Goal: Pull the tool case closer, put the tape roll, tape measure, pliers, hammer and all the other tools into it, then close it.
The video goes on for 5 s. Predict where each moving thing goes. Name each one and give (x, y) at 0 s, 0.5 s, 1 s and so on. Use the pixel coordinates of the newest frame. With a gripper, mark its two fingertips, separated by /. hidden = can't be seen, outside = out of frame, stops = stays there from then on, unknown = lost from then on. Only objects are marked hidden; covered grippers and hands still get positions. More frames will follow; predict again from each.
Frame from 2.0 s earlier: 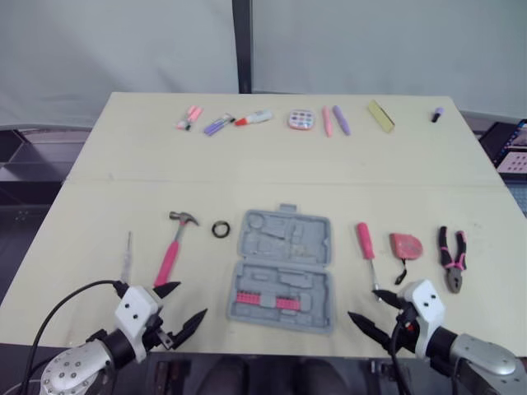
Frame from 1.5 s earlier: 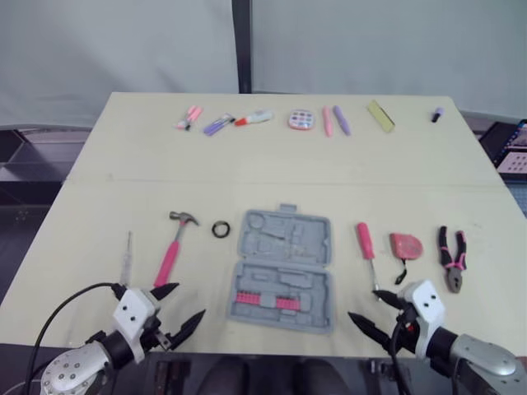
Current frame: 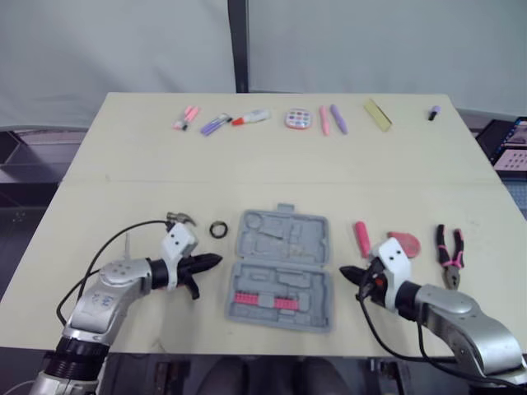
grey tool case: (282, 271) (282, 272) (282, 273) (283, 277) (286, 289) (287, 297) (287, 301) (287, 305) stops
small purple makeup brush: (435, 113) (435, 113) (435, 113) (436, 113) (440, 114) (441, 115) (441, 115) (441, 115) (443, 117) (449, 121) (450, 129)
left gripper: (221, 256)/(222, 258) (230, 257)/(231, 259) (239, 258)/(240, 260) (243, 265)/(245, 267) (244, 276)/(245, 279) (244, 285)/(245, 287) (243, 290)/(245, 292) (243, 295)/(245, 296) (242, 299)/(244, 300) (242, 299)/(244, 300) (221, 298)/(223, 300)
right gripper: (341, 267)/(339, 270) (334, 268)/(332, 271) (327, 269)/(325, 271) (325, 272)/(324, 274) (328, 283)/(326, 285) (329, 291)/(327, 293) (329, 294)/(327, 296) (329, 297)/(328, 299) (329, 300)/(328, 301) (331, 300)/(329, 301) (348, 303)/(347, 305)

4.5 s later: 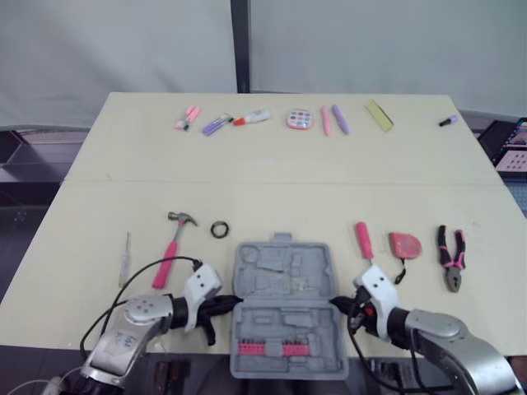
small purple makeup brush: (449, 121) (450, 129) (452, 137) (454, 142) stops
left gripper: (242, 299)/(244, 300) (221, 298)/(223, 300) (200, 298)/(201, 300) (183, 293)/(194, 307) (178, 282)/(202, 310) (180, 268)/(202, 297) (182, 247)/(200, 280) (191, 232)/(206, 263) (209, 227)/(218, 256) (216, 226)/(224, 255) (221, 225)/(229, 254)
right gripper: (331, 300)/(329, 301) (348, 303)/(347, 305) (366, 307)/(364, 309) (380, 305)/(368, 315) (385, 286)/(358, 310) (381, 267)/(355, 296) (374, 267)/(350, 300) (371, 267)/(349, 301) (374, 267)/(352, 301) (380, 272)/(358, 306) (385, 277)/(362, 310)

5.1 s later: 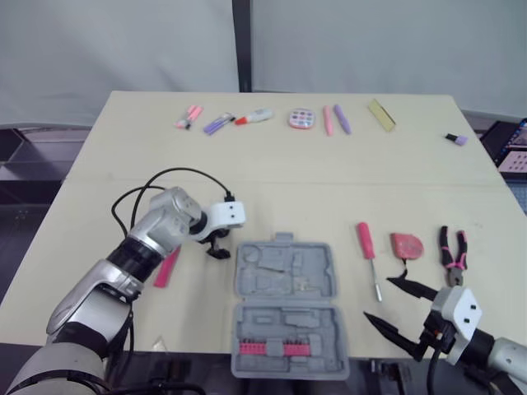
black tape roll: (220, 230) (221, 231) (223, 233) (214, 227) (234, 244) (244, 249) (254, 252) (253, 251) (256, 250) (255, 253) (253, 254)
left gripper: (221, 225)/(230, 254) (223, 229)/(228, 246) (224, 233)/(226, 237) (215, 225)/(217, 230) (236, 246)/(237, 251) (247, 249)/(247, 254) (256, 252)/(256, 257) (256, 251)/(256, 256) (259, 250)/(259, 255) (261, 249)/(260, 256) (255, 239)/(260, 253)
right gripper: (386, 278)/(363, 311) (386, 276)/(363, 309) (386, 274)/(362, 308) (399, 266)/(373, 299) (403, 261)/(378, 295) (400, 268)/(372, 298) (398, 273)/(367, 303) (399, 277)/(368, 306) stops

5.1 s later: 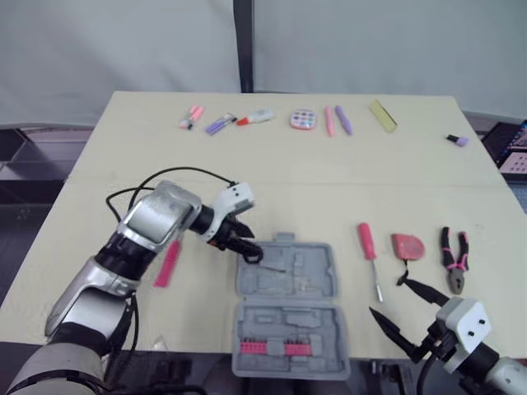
left gripper: (254, 236)/(260, 252) (257, 239)/(261, 256) (258, 242)/(261, 257) (259, 244)/(261, 257) (259, 244)/(261, 257) (260, 240)/(260, 252) (257, 245)/(259, 256) (256, 248)/(259, 260) (238, 259)/(241, 270) (207, 276)/(211, 286) (191, 318)/(194, 322)
right gripper: (401, 278)/(369, 306) (401, 277)/(368, 306) (401, 277)/(369, 306) (402, 276)/(370, 305) (403, 278)/(371, 307) (403, 278)/(371, 308) (405, 275)/(374, 305) (406, 274)/(374, 304) (401, 276)/(371, 307) (392, 281)/(367, 312) (381, 299)/(370, 314)

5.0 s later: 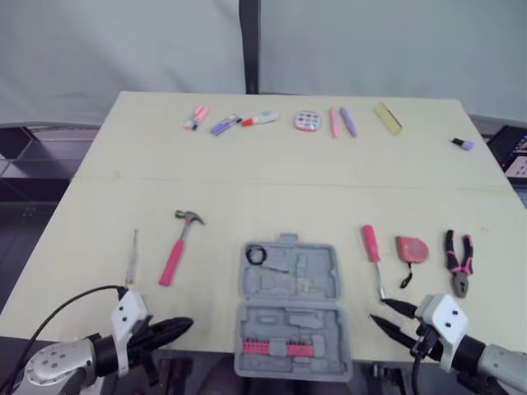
pink tape measure: (405, 247) (405, 247) (405, 247) (405, 247) (405, 247) (405, 248) (405, 252) (405, 260) (403, 279) (402, 299) (402, 303)
left gripper: (191, 318)/(194, 322) (184, 305)/(197, 328) (208, 275)/(220, 310) (228, 253)/(241, 294) (240, 244)/(253, 285) (241, 244)/(256, 285) (241, 247)/(255, 288) (241, 250)/(254, 292) (241, 258)/(253, 301) (242, 267)/(252, 310) (244, 268)/(254, 312)
right gripper: (381, 299)/(370, 314) (385, 301)/(370, 320) (417, 282)/(389, 295) (431, 266)/(396, 276) (418, 257)/(386, 265) (411, 256)/(383, 265) (407, 268)/(392, 273) (403, 281)/(399, 283) (402, 302)/(399, 304) (401, 323)/(398, 325) (403, 323)/(384, 325)

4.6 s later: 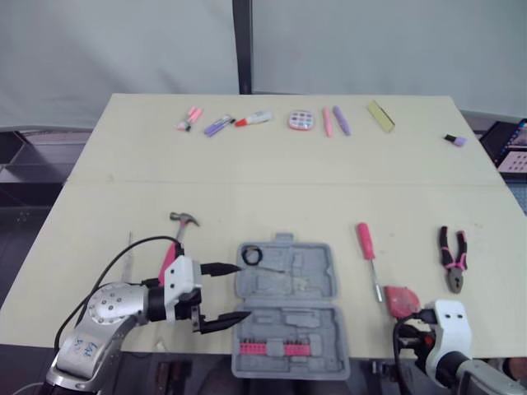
pink tape measure: (402, 303) (402, 303) (402, 303) (402, 303) (402, 303) (402, 303) (402, 303) (401, 302) (406, 291) (389, 271) (343, 258)
left gripper: (242, 268)/(252, 312) (244, 268)/(255, 312) (246, 267)/(256, 313) (246, 265)/(255, 313) (236, 272)/(245, 319) (233, 274)/(242, 323) (232, 277)/(241, 326) (232, 277)/(241, 326) (235, 277)/(243, 326) (239, 271)/(249, 317) (237, 262)/(249, 304)
right gripper: (401, 327)/(398, 329) (403, 323)/(380, 325) (414, 310)/(383, 319) (437, 286)/(415, 312) (408, 277)/(407, 318) (400, 285)/(406, 324) (396, 283)/(403, 323) (397, 283)/(403, 318) (402, 275)/(407, 307) (386, 254)/(391, 287) (342, 243)/(345, 272)

